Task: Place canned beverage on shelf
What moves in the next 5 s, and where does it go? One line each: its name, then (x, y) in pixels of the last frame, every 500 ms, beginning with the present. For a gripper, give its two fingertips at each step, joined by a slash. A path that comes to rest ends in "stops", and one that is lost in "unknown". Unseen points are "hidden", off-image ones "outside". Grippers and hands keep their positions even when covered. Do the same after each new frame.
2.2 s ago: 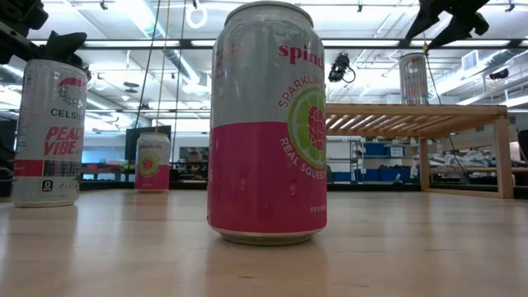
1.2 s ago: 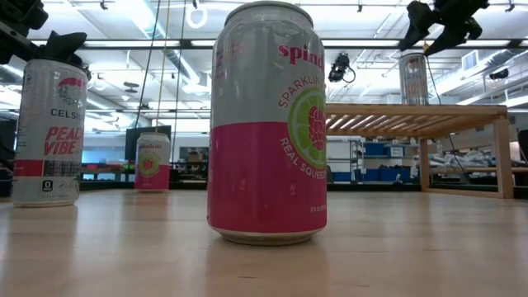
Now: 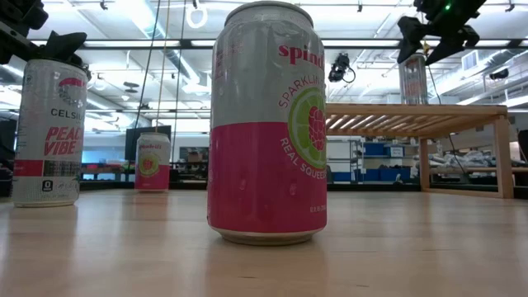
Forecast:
robot's right gripper: (397, 62)/(424, 65) (398, 64)/(423, 67) (398, 64)/(421, 66) (405, 56)/(423, 57) (405, 57)/(422, 59) (404, 50)/(421, 53) (401, 40)/(419, 45) (393, 51)/(415, 56) (391, 56)/(414, 60) (392, 48)/(415, 54) (393, 55)/(418, 60)

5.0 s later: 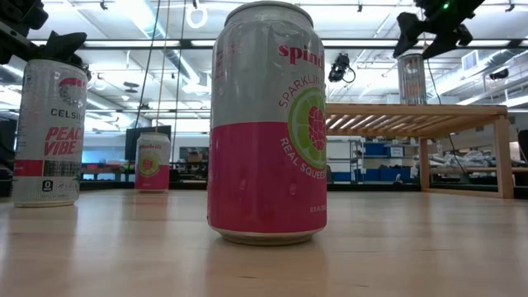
robot's right gripper: (392, 57)/(417, 61) (395, 68)/(420, 71) (392, 67)/(418, 72) (395, 69)/(416, 73) (397, 70)/(414, 72) (404, 65)/(419, 67) (401, 59)/(414, 63) (399, 61)/(415, 66) (402, 70)/(418, 73) stops

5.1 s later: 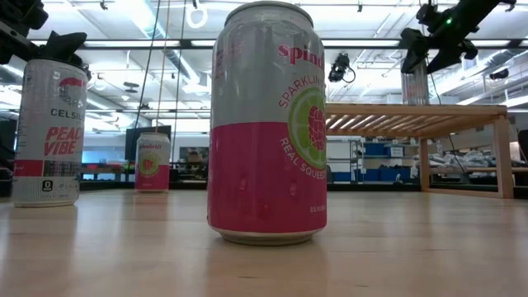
robot's right gripper: (401, 71)/(421, 75) (400, 62)/(421, 66) (403, 45)/(424, 49) (399, 41)/(418, 44) (401, 41)/(422, 46) (400, 42)/(420, 50) (387, 33)/(404, 46) (368, 30)/(383, 41) (380, 39)/(399, 46) (395, 45)/(417, 49) (398, 53)/(424, 56)

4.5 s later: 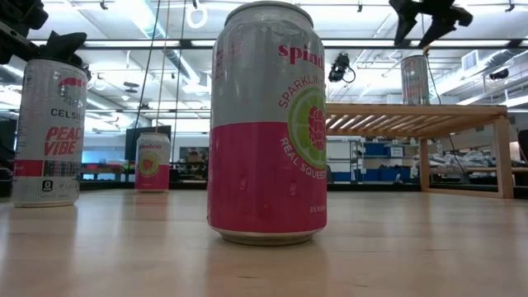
robot's right gripper: (395, 45)/(417, 49) (398, 53)/(424, 56) (402, 55)/(428, 56) (399, 63)/(425, 64) (400, 63)/(424, 65) (402, 64)/(420, 64) (412, 66)/(429, 66) (410, 60)/(428, 61) (404, 59)/(422, 61) (401, 57)/(425, 60) (397, 64)/(422, 65)

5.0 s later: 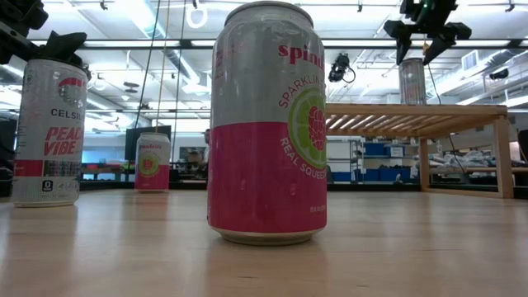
robot's right gripper: (397, 64)/(422, 65) (400, 66)/(425, 66) (399, 64)/(423, 66) (398, 64)/(422, 66) (399, 61)/(423, 64) (399, 63)/(423, 67) (395, 62)/(419, 68) (395, 64)/(419, 68) (399, 64)/(422, 67) (403, 58)/(427, 62) (406, 32)/(423, 45)

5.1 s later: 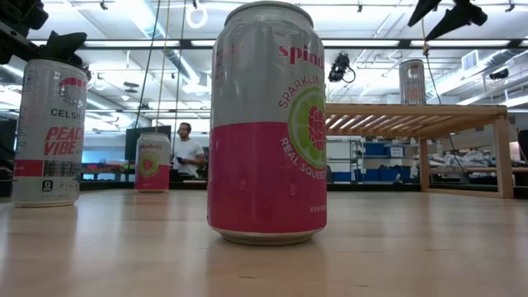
robot's left gripper: (90, 27)/outside (90, 27)/outside (90, 29)/outside (89, 28)/outside (91, 16)/outside outside outside outside outside outside outside
robot's right gripper: (408, 26)/(424, 41) (412, 16)/(427, 35) (411, 7)/(422, 30) outside/(417, 17) outside outside outside outside/(318, 20) outside/(303, 27) (301, 44)/(300, 65) (301, 74)/(299, 88)

